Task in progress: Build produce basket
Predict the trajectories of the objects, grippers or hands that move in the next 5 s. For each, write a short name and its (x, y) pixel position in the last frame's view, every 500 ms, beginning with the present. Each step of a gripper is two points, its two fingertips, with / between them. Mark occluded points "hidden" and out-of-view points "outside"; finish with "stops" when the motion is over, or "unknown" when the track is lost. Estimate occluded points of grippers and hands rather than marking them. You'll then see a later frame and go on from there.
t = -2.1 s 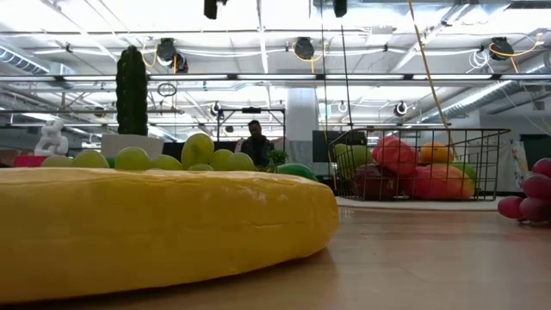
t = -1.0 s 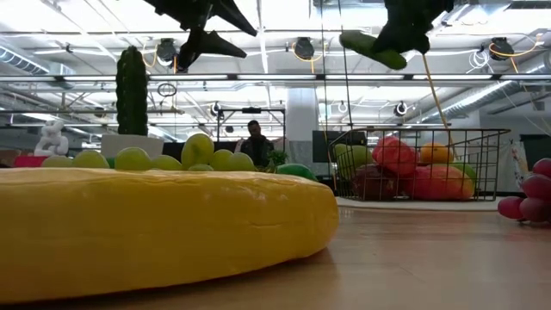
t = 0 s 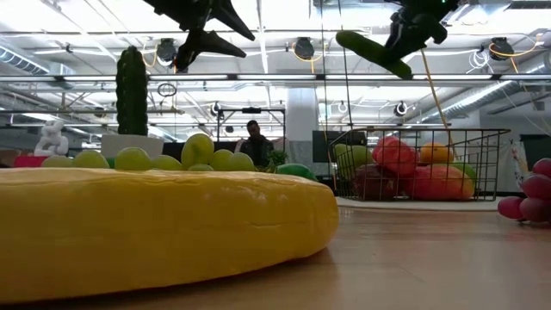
green cucumber: (375, 54) (372, 52) (376, 52) (373, 46) (378, 52) (401, 85) (412, 112) (433, 133) (437, 150) (435, 155) (436, 156)
robot's left gripper: (247, 54)/(254, 39) (247, 54)/(254, 39) (247, 52)/(255, 37) (245, 49)/(251, 30) (217, 64)/(222, 45) (202, 81)/(208, 64) (207, 90)/(216, 76) (217, 87)/(226, 73) (220, 87)/(230, 74) (210, 88)/(219, 73) (180, 88)/(186, 72)
robot's right gripper: (382, 63)/(379, 61) (379, 61)/(378, 59) (374, 53)/(380, 59) (371, 50)/(381, 60) (362, 35)/(370, 47) (401, 89)/(408, 93) (409, 116)/(413, 116) (430, 136)/(436, 135) (438, 136)/(448, 133) (408, 94)/(425, 98) (362, 32)/(374, 54)

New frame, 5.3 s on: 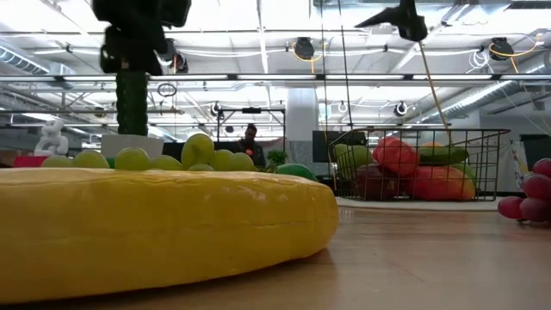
yellow banana: (142, 231) (142, 231) (142, 231) (142, 231) (142, 231) (146, 231) (164, 163) (246, 39) (343, 4) hidden hidden
robot's left gripper: (159, 75)/(164, 55) outside outside outside (31, 157)/outside (33, 233)/outside (48, 227)/outside (198, 13)/outside outside outside outside
robot's right gripper: outside/(356, 28) outside/(355, 14) outside outside outside outside outside outside outside outside outside

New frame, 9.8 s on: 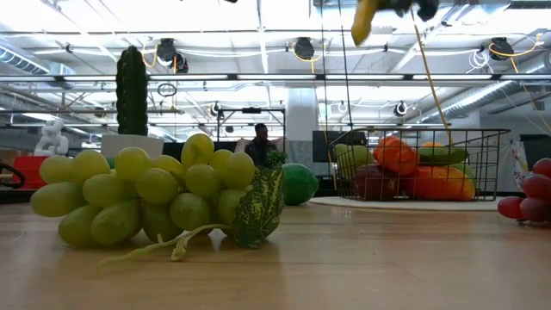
yellow banana: (368, 12) (368, 86) (375, 120) (380, 143) (382, 151) stops
robot's left gripper: (237, 0)/outside (238, 18)/outside (237, 24)/(248, 3) (235, 25)/(245, 2) (213, 24)/outside (150, 40)/(165, 10) outside/(11, 35) outside outside outside outside
robot's right gripper: (360, 0)/(369, 11) (355, 80)/(365, 87) (355, 124)/(367, 130) (358, 123)/(383, 133) (357, 74)/(381, 91) (349, 51)/(372, 74) (347, 43)/(370, 69) stops

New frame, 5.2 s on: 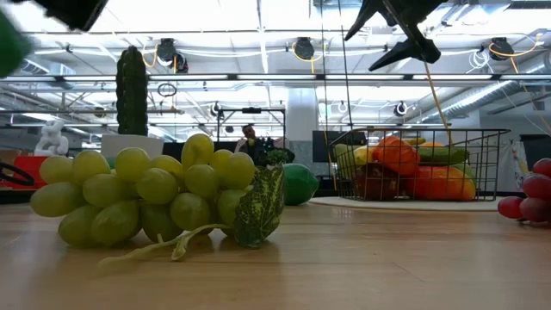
green lime: (2, 43) (138, 13) (190, 33) (203, 35) (208, 33) (209, 28) (204, 12) hidden hidden hidden hidden
robot's left gripper: outside (148, 37)/(159, 3) (199, 48)/(199, 30) (218, 42)/(214, 40) (218, 42)/(214, 41) (217, 38)/(219, 26) (210, 30)/(217, 5) (204, 23)/outside (214, 3)/outside outside outside
robot's right gripper: (348, 42)/(370, 69) (346, 38)/(367, 66) (348, 45)/(368, 67) (352, 60)/(374, 76) (346, 52)/(368, 75) (336, 30)/(356, 59) (312, 2)/(329, 40) outside/(307, 25) outside outside outside

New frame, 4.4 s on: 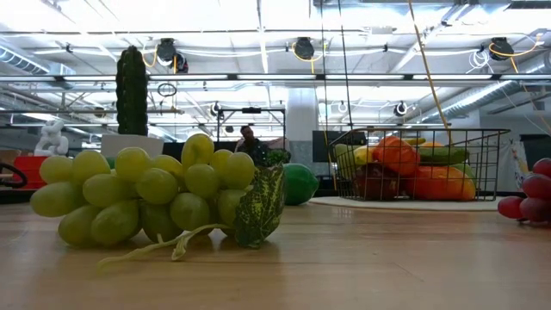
green lime: hidden hidden hidden hidden hidden hidden hidden hidden hidden (444, 73) (464, 118)
robot's right gripper: outside outside outside outside outside outside outside outside (389, 30)/(402, 44) (435, 71)/(451, 76) (454, 116)/(473, 117)

